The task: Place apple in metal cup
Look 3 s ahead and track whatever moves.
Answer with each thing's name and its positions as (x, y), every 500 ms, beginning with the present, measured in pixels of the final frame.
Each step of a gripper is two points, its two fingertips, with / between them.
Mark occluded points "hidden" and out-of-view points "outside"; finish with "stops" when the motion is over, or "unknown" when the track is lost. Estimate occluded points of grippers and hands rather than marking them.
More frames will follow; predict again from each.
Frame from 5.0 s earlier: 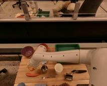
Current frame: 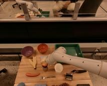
red-yellow apple: (45, 64) (45, 64) (45, 64) (45, 65) (46, 67) stops
robot's right gripper: (46, 64)/(43, 63) (46, 65)/(42, 63) (49, 66)/(40, 61) (49, 66)/(38, 61) (47, 64)/(35, 61) (47, 64)/(35, 60) (50, 64)/(39, 58)

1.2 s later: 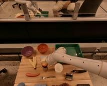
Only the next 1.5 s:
red-yellow apple: (45, 64) (45, 66) stops
robot's right gripper: (50, 66)/(39, 61) (48, 65)/(36, 61) (47, 64)/(34, 61) (48, 64)/(36, 59)

